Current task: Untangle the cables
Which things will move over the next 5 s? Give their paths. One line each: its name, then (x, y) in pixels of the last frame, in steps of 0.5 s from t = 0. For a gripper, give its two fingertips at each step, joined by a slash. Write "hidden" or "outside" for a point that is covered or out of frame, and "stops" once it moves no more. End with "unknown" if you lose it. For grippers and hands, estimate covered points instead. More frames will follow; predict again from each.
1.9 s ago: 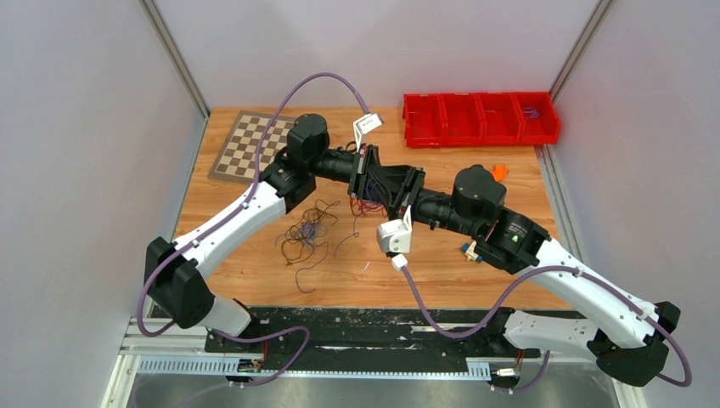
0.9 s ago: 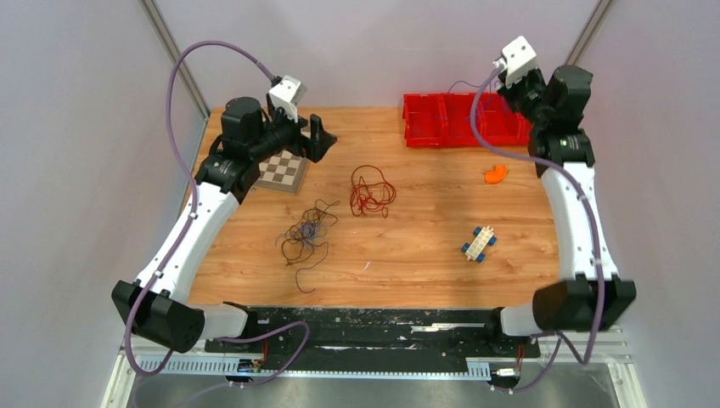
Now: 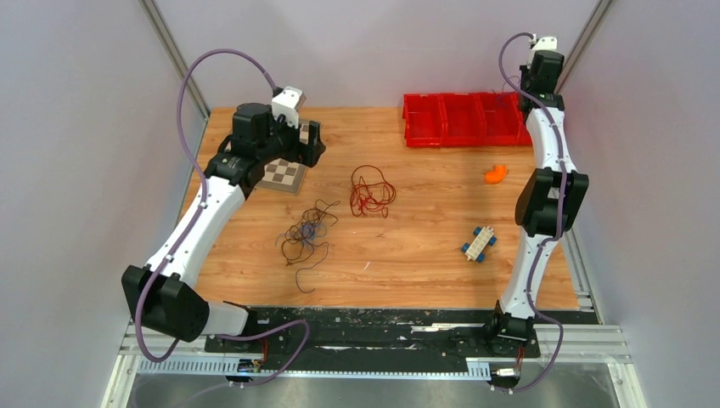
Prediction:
purple cable: (506, 92) (498, 100) (492, 92) (496, 87) (495, 109) (492, 120) (492, 122) (492, 122) (492, 122) (492, 122) hidden
red cable: (371, 189) (371, 189) (371, 189) (371, 189) (371, 189) (371, 189) (371, 189) (371, 189) (369, 188) (367, 148) (374, 136)
red cable: (371, 198) (371, 198) (371, 198) (371, 198) (371, 198) (371, 198) (371, 198) (371, 198) (372, 197) (368, 205) (366, 254)
robot's left gripper: (296, 135)/(324, 146) (297, 140)/(325, 149) (297, 142)/(324, 149) (296, 142)/(324, 150) (300, 144)/(326, 149) (301, 145)/(327, 150) (304, 152)/(329, 158) (300, 165)/(323, 167) (299, 169)/(322, 171) (295, 160)/(318, 166) (297, 163)/(320, 173)
robot's right gripper: (535, 88)/(536, 88) (517, 106)/(517, 106) (515, 76)/(516, 77) (524, 80)/(525, 81) (526, 103)/(527, 103) (510, 110)/(519, 108) (498, 119)/(528, 110) (386, 172)/(407, 161) (361, 191)/(363, 190) (382, 100)/(383, 99) (380, 123)/(380, 122)

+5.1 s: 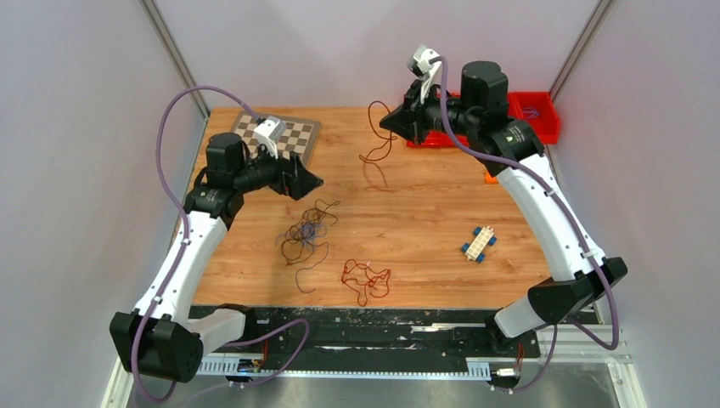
red cable: (379, 144) (400, 117) (455, 79) (481, 90) (465, 105) (458, 119) stops
red cable: (366, 280) (366, 280) (366, 280) (366, 280) (366, 280) (366, 280) (366, 280) (366, 280) (366, 280) (368, 236) (379, 184)
robot's left gripper: (301, 168)/(322, 179) (308, 172)/(326, 185) (310, 171)/(327, 185) (312, 168)/(329, 181) (312, 167)/(330, 177) (312, 168)/(330, 177) (311, 170)/(329, 178) (303, 173)/(323, 182) (291, 190)/(313, 199) (289, 197)/(311, 206) (294, 193)/(315, 200)
robot's right gripper: (379, 124)/(380, 123) (405, 93)/(406, 92) (462, 62)/(463, 62) (478, 72)/(479, 72) (465, 83)/(465, 83) (456, 117)/(457, 116) (449, 121)/(466, 114) (427, 135)/(450, 116) (380, 286)/(376, 253) (367, 288)/(362, 261) (385, 173)/(385, 172)

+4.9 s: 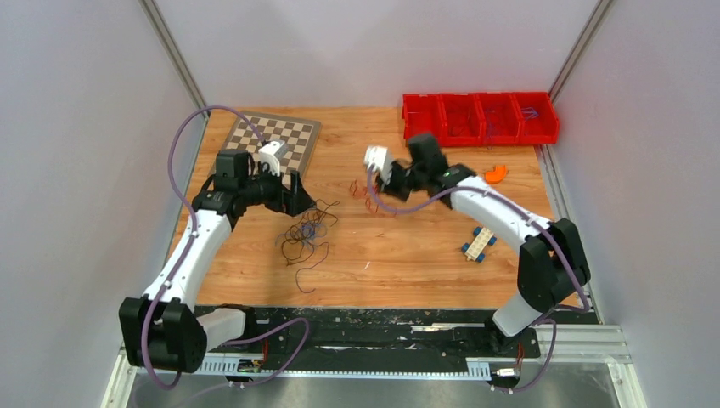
red cable: (370, 196) (434, 104) (457, 114) (459, 122) hidden (459, 122) stops
brown cable: (306, 237) (306, 237) (306, 237) (306, 237) (306, 237) (309, 235) (342, 243) (371, 254) stops
dark purple cable: (309, 252) (309, 252) (309, 252) (309, 252) (309, 252) (314, 252) (342, 256) (360, 257) stops
black and blue cable tangle: (309, 228) (309, 228) (309, 228) (309, 228) (309, 228) (316, 225) (354, 238) (386, 256) stops
robot's left gripper: (293, 195)/(314, 202) (301, 174)/(321, 178) (297, 169)/(317, 170) (297, 170)/(316, 172) (280, 201)/(299, 212) (286, 240)/(299, 255) (352, 225)/(352, 225) (326, 201)/(334, 221) (346, 234)/(345, 252) (351, 240)/(348, 253) (348, 249)/(348, 249)
robot's right gripper: (377, 192)/(377, 191) (453, 85)/(454, 85) (462, 106)/(462, 106) (460, 117)/(470, 114) (449, 116)/(475, 102) (435, 167)/(458, 154) (431, 186)/(449, 179) (412, 206)/(424, 192) (391, 243)/(399, 230) (383, 257)/(393, 247) (385, 254)/(394, 245)

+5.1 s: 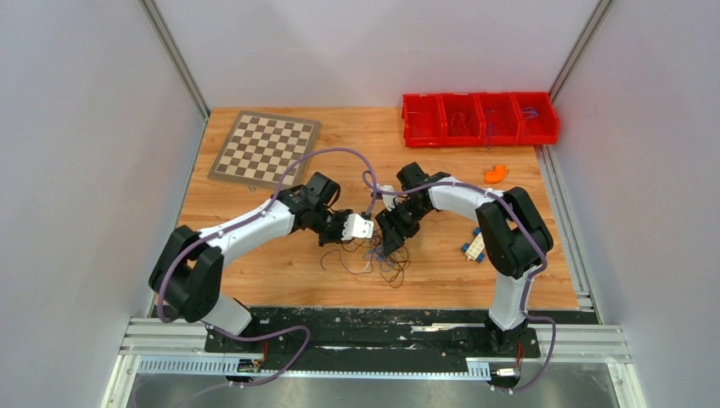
brown cable: (372, 251) (366, 190) (346, 149) (338, 145) (344, 145) (368, 132) (386, 101) (405, 70) (417, 71) (420, 93) (424, 109)
robot's left gripper: (349, 243)/(349, 243) (341, 157)/(341, 157) (311, 75)/(311, 75) (333, 112)/(333, 112) (347, 112)/(347, 112) (332, 117)/(332, 117) (381, 159)/(384, 162) (316, 126)/(334, 136) (307, 142)/(327, 150) (300, 143)/(320, 151) (299, 143)/(319, 151)
robot's right gripper: (386, 253)/(395, 245) (392, 246)/(396, 242) (402, 233)/(412, 225) (410, 182)/(421, 163) (354, 176)/(361, 148) (370, 136)/(371, 135) (392, 87)/(393, 87) (418, 71)/(419, 71) (427, 62)/(428, 62) (432, 94)/(432, 94) (447, 101)/(447, 101)

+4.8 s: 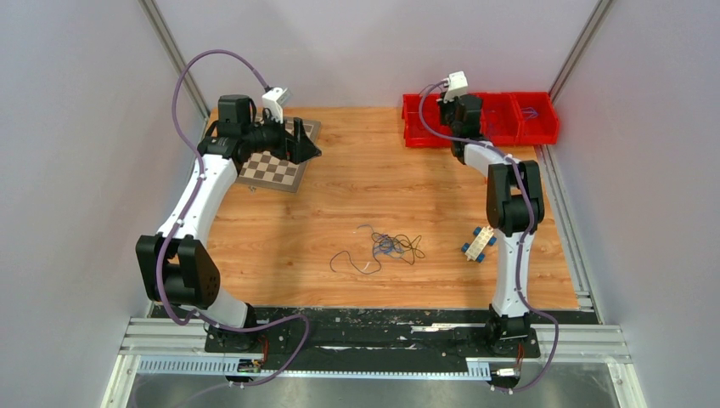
robot's left gripper: (300, 143)/(320, 151) (299, 143)/(319, 151) (294, 148)/(314, 155) (295, 148)/(314, 155) (295, 149)/(314, 156) (291, 149)/(311, 155) (291, 151)/(310, 157) (292, 151)/(311, 157) (333, 194)/(344, 211) (359, 240)/(361, 258) (361, 265)/(355, 284)
robot's right gripper: (442, 104)/(443, 103) (437, 92)/(438, 92) (419, 109)/(419, 109) (448, 99)/(449, 99) (435, 105)/(436, 104) (419, 111)/(420, 111) (417, 118)/(427, 115) (413, 113)/(438, 100) (424, 162)/(443, 144) (413, 234)/(423, 223) (403, 249)/(410, 243)

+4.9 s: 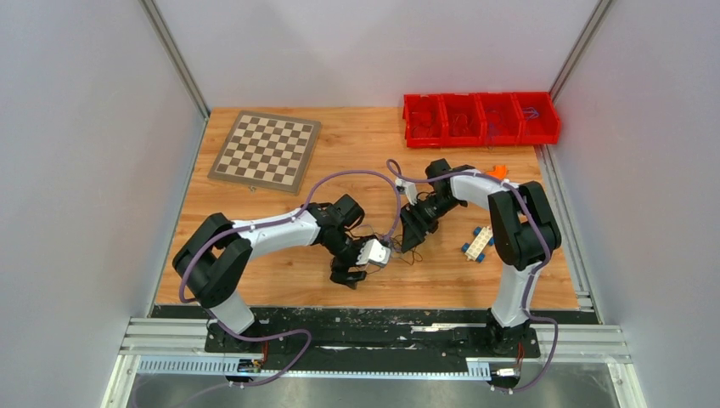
dark purple cable: (363, 259) (351, 209) (284, 128) (328, 148) (357, 168) (371, 174) (369, 170) (388, 150) (483, 122) (528, 107) (520, 101)
robot's left gripper: (363, 265)/(355, 287) (338, 208)/(338, 208) (290, 115)/(290, 115) (319, 134)/(319, 134) (359, 165)/(359, 165) (362, 161)/(362, 161) (365, 159)/(365, 159) (385, 156)/(385, 156) (361, 131)/(375, 153) (340, 137)/(359, 155) (332, 135)/(351, 151)
robot's right gripper: (403, 250)/(411, 242) (414, 246)/(414, 245) (417, 244)/(417, 244) (399, 184)/(410, 163) (380, 175)/(381, 148) (376, 168)/(377, 147) (375, 152)/(375, 151) (381, 122)/(381, 122) (490, 90)/(491, 90) (531, 82)/(532, 82) (509, 78)/(509, 78)

